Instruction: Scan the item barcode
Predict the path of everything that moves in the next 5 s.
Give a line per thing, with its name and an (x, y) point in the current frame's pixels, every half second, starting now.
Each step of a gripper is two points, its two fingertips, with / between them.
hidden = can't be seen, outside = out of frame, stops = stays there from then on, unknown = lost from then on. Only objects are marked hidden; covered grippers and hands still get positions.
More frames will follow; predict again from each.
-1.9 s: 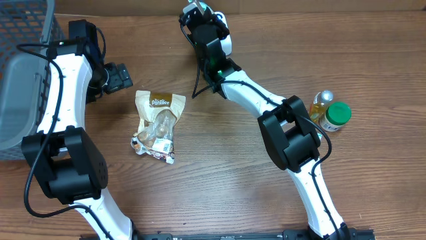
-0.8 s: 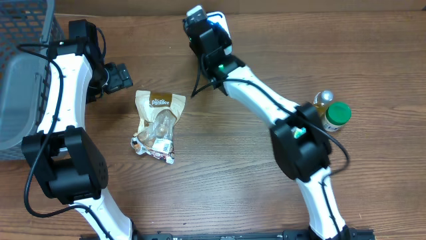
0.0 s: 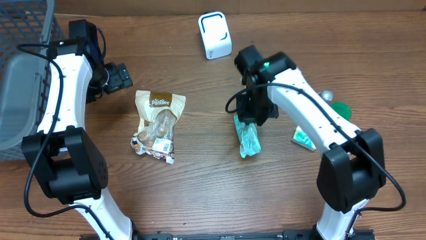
teal packet: (248, 135) (251, 137) (255, 138) (259, 140) (271, 138) (277, 135) stops
robot's left gripper: (97, 99)/(127, 86) (97, 99)/(127, 86) (97, 99)/(127, 86) (97, 99)/(127, 86) (97, 99)/(127, 86) (97, 99)/(127, 86) (97, 99)/(127, 86) (97, 99)/(127, 86) (97, 99)/(127, 86) (97, 99)/(127, 86) (102, 92)/(126, 80)
robot's right gripper: (250, 121)/(250, 121) (256, 125)/(261, 125) (247, 112)/(265, 113) (227, 115)/(245, 116) (232, 138)/(251, 139) (245, 135)/(264, 137) (208, 127)/(236, 131) (207, 125)/(235, 129) stops

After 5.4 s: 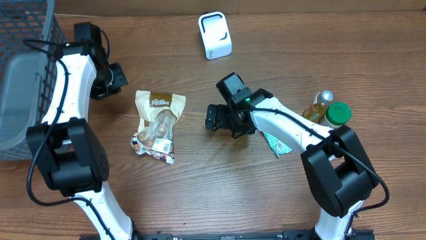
beige and brown snack pouch: (158, 125) (158, 125) (159, 125) (168, 125) (170, 127) (170, 127) (172, 129) (184, 138) (189, 146) (191, 149) (191, 149)
robot's left gripper: (118, 92)/(118, 92) (127, 107)/(127, 107) (138, 108)/(139, 108) (152, 114)/(152, 114) (144, 117)/(145, 117) (147, 122)/(147, 121) (153, 122)/(154, 122) (165, 125)/(166, 124) (179, 130)/(179, 130) (180, 130)/(180, 130) (166, 108)/(167, 108)

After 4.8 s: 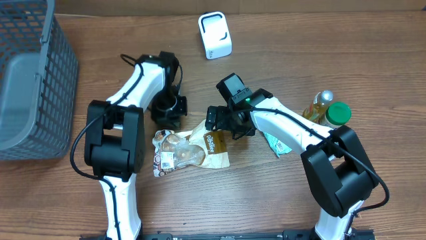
robot's left gripper: (177, 125)/(177, 125) (155, 99)/(155, 99) (141, 122)/(141, 122) (145, 138)/(149, 137) (152, 138)/(153, 137) (158, 149)/(159, 149) stops
robot's right gripper: (209, 125)/(237, 129) (208, 125)/(237, 128) (209, 125)/(238, 127) (210, 124)/(239, 127) (210, 124)/(239, 127) (210, 125)/(238, 127) (205, 128)/(233, 129) (195, 139)/(217, 140) (195, 144)/(211, 147) (184, 144)/(199, 146) (186, 144)/(195, 145)

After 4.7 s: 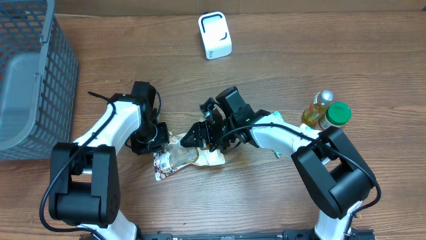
beige and brown snack pouch: (189, 150) (188, 149) (188, 149) (188, 150) (188, 150) (188, 150) (188, 150) (188, 150) (188, 150) (190, 144) (193, 133)
robot's left gripper: (160, 151)/(160, 151) (156, 152)/(163, 150) (146, 149)/(169, 142) (111, 102)/(143, 91) (91, 104)/(123, 91) stops
robot's right gripper: (183, 144)/(197, 145) (187, 144)/(194, 145) (188, 145)/(193, 145) (188, 145)/(192, 145) (189, 145)/(192, 145) (189, 145)/(192, 145) (189, 145)/(192, 145) (189, 145)/(192, 145) (189, 145)/(192, 145) (190, 141)/(193, 142) (194, 129)/(197, 129)

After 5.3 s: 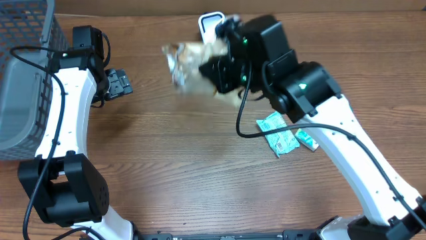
beige and brown snack pouch: (203, 69) (203, 10) (204, 13) (208, 15) (209, 17) hidden (237, 75) (234, 123) (230, 129) stops
robot's right gripper: (206, 65)/(210, 63) (205, 23)/(209, 20) (204, 20)/(206, 17) (208, 24)/(211, 21) (207, 29)/(210, 27) (213, 8)/(217, 6) (231, 87)/(234, 87) (232, 109)/(250, 109) (234, 98)/(264, 97) stops

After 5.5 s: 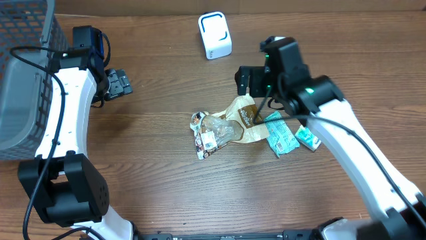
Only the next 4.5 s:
robot's right gripper: (239, 77)/(273, 77) (264, 68)/(302, 66) (312, 105)/(354, 97) (321, 146)/(363, 142) (315, 159)/(352, 157) (311, 163)/(346, 159) (316, 139)/(350, 134) (311, 133)/(346, 123) (296, 135)/(328, 130) (293, 137)/(325, 133)

